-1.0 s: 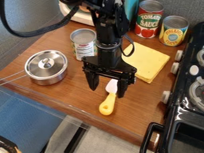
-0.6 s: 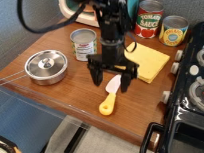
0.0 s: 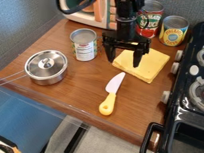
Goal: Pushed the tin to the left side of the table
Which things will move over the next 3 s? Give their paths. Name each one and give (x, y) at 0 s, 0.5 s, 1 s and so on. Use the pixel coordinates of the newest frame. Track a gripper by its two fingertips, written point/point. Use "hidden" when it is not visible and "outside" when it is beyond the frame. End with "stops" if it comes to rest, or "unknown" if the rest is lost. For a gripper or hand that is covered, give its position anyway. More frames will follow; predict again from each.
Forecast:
small tin can with green and white label: (84, 45) (84, 45) (76, 42) (66, 41) (53, 40) (39, 38) (37, 38)
black robot gripper: (111, 63)/(135, 67) (107, 56)/(129, 59) (98, 49)/(119, 51) (86, 46)/(105, 49) (71, 42)/(89, 44) (56, 37)/(73, 38) (54, 38)/(71, 38)

